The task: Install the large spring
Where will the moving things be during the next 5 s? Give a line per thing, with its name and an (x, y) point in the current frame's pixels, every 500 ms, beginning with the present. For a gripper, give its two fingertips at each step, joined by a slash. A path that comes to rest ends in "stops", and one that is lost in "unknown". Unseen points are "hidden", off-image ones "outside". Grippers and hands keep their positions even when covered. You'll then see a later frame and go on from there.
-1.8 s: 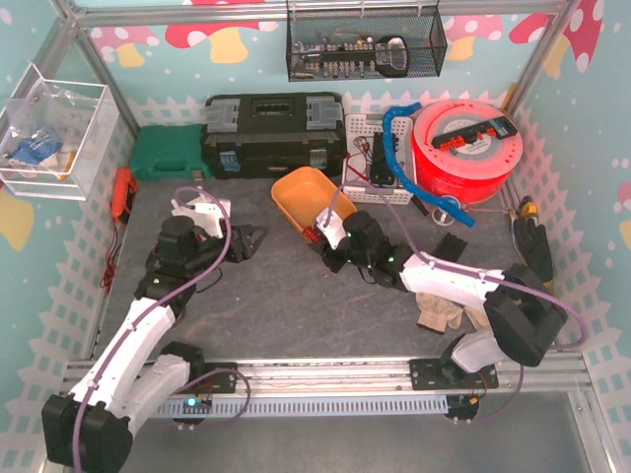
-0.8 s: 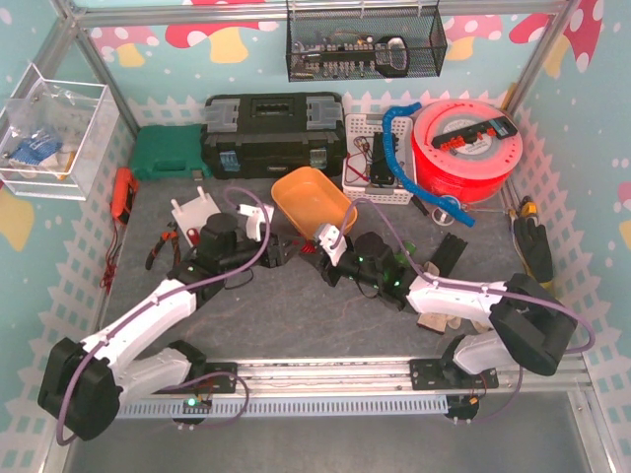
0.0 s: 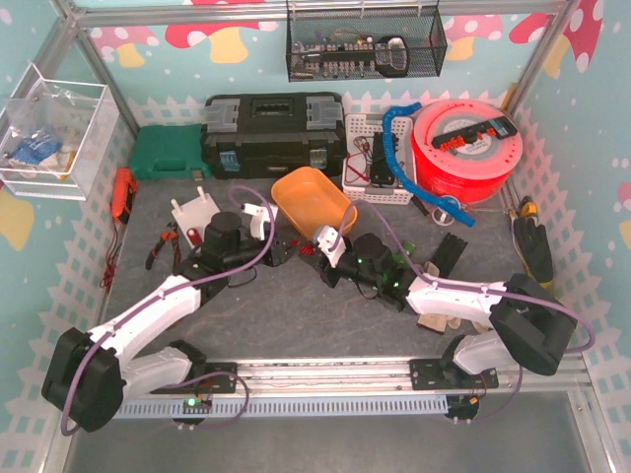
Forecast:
large red spring: (303, 247) (268, 224) (240, 206) hidden hidden hidden hidden (202, 194) stops
left gripper: (297, 239)/(300, 244) (265, 218)/(269, 223) (231, 196)/(237, 202) (207, 188)/(215, 192) (198, 187)/(207, 190) (197, 188)/(206, 190) (197, 191)/(207, 193) (193, 187)/(210, 189) (203, 188)/(221, 195) (220, 206)/(239, 211) (229, 226)/(248, 230)
right gripper: (301, 256)/(312, 246) (301, 252)/(319, 241) (303, 247)/(325, 236) (307, 244)/(328, 233) (310, 243)/(330, 232) (310, 242)/(330, 232) (310, 242)/(330, 232) (310, 242)/(331, 231) (309, 230)/(329, 219) (311, 227)/(328, 217) (315, 229)/(331, 223)

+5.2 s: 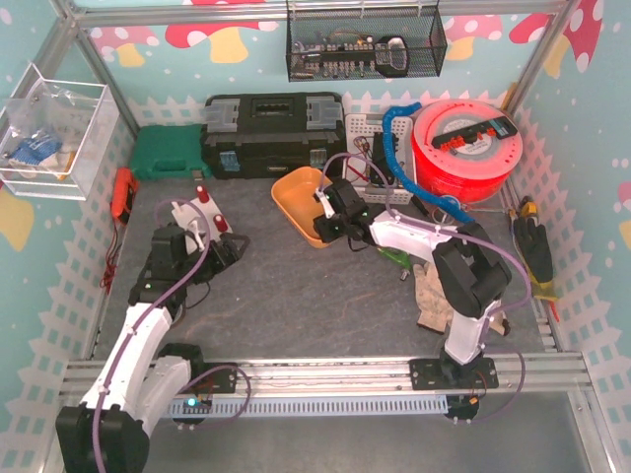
large red spring: hidden (329, 234) (330, 234) (332, 234) (331, 234) (330, 235) (331, 236) (334, 237) (344, 237) stops
left gripper: (231, 234)/(249, 238) (233, 233)/(251, 240) (235, 219)/(253, 227) (240, 213)/(256, 220) (241, 214)/(257, 221) (243, 215)/(260, 224) (245, 217)/(260, 228) (245, 217)/(260, 228) (244, 214)/(259, 225) (244, 197)/(255, 207) (280, 190)/(290, 199)
right gripper: (317, 229)/(332, 223) (314, 214)/(330, 209) (317, 219)/(339, 218) (314, 222)/(343, 227) (321, 212)/(343, 207) (325, 226)/(342, 224) (329, 233)/(344, 231) (326, 223)/(342, 222) (317, 192)/(335, 196) (334, 200)/(362, 205) (349, 211)/(379, 224)

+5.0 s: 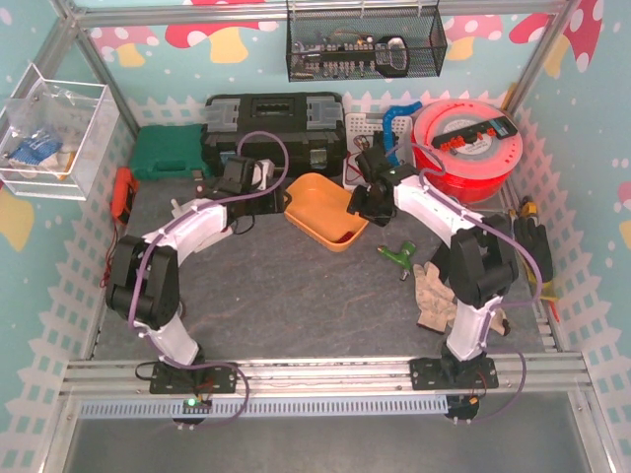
large red spring: (344, 237) (344, 237) (341, 231) (341, 231) (341, 231) (341, 231) (334, 232) (332, 232) (337, 232) (340, 231) (336, 227)
orange plastic tray: (324, 212) (324, 212) (311, 214) (310, 214) (311, 214) (311, 214) (312, 215) stops
left gripper: (282, 190)/(292, 199) (288, 189)/(298, 198) (286, 192)/(294, 200) (275, 188)/(283, 195) (268, 196)/(275, 202) stops
right gripper: (350, 212)/(380, 225) (350, 221)/(376, 230) (343, 204)/(366, 208) (341, 192)/(368, 197) (316, 211)/(346, 217) (318, 221)/(346, 225) (317, 225)/(344, 229) (317, 225)/(342, 224) (325, 229)/(348, 224) (328, 231)/(349, 225) (328, 225)/(342, 221)

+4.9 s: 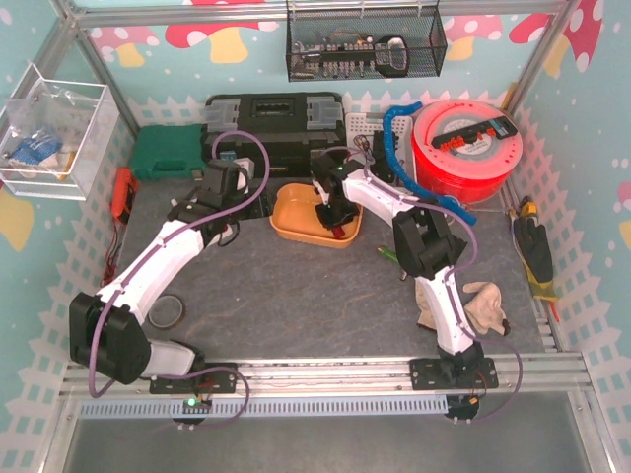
large red spring: (337, 230) (329, 213) hidden hidden (312, 168) (297, 181) (287, 184) (285, 185) (273, 185) (228, 185) hidden
left gripper: (270, 192)/(276, 199) (270, 192)/(276, 199) (270, 192)/(277, 199) (265, 187)/(274, 197) (258, 169)/(275, 181) (273, 168)/(290, 180) (276, 170)/(286, 184) (278, 176)/(281, 185) (271, 176)/(268, 185) (225, 178)/(227, 187) (191, 192)/(198, 196)
right gripper: (329, 228)/(343, 224) (323, 213)/(335, 208) (325, 216)/(337, 212) (327, 216)/(339, 212) (309, 175)/(318, 167) (294, 188)/(302, 180) (285, 192)/(294, 182) (283, 195)/(295, 183) (285, 211)/(303, 199) (301, 207)/(321, 196) (317, 206)/(339, 198)

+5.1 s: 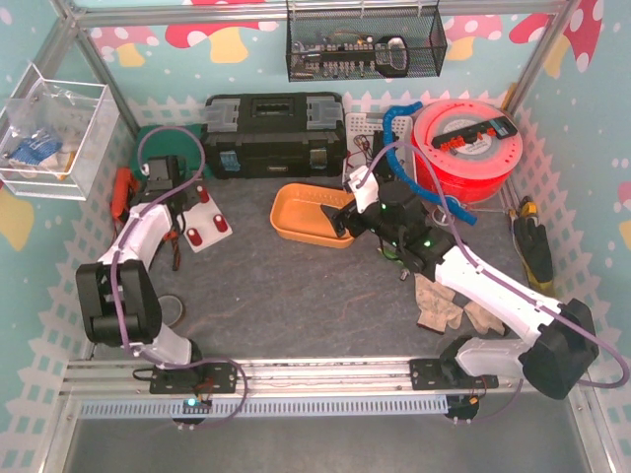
left gripper: (184, 196)/(192, 199) (173, 198)/(182, 199) (168, 196)/(177, 196) (168, 195)/(176, 195) (168, 196)/(176, 196) (169, 198)/(178, 198) (170, 200)/(179, 199) (168, 200)/(187, 196) (168, 191)/(189, 186) (190, 188)/(210, 194) (204, 213)/(224, 218)
right gripper: (321, 206)/(343, 199) (324, 209)/(345, 202) (320, 208)/(342, 200) (319, 208)/(341, 200) (319, 208)/(341, 200) (319, 208)/(341, 200) (319, 208)/(341, 200) (322, 205)/(344, 197) (335, 192)/(356, 191) (378, 196)/(397, 194) (402, 206)/(421, 203)

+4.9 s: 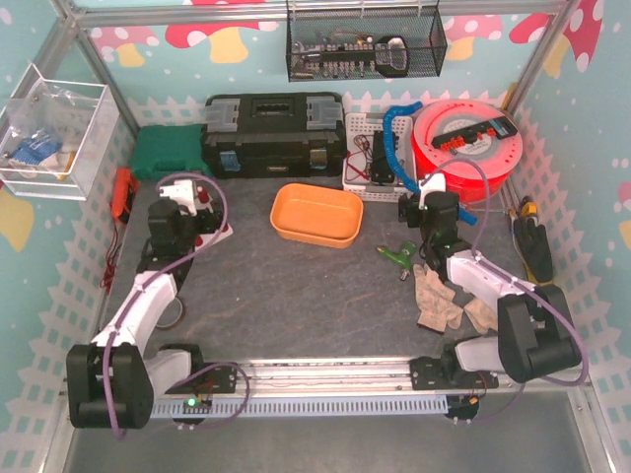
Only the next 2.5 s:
left gripper: (202, 210)/(222, 216) (210, 219)/(229, 225) (215, 224)/(235, 228) stops
right gripper: (399, 200)/(418, 197) (410, 221)/(430, 218) (416, 230)/(436, 226) stops

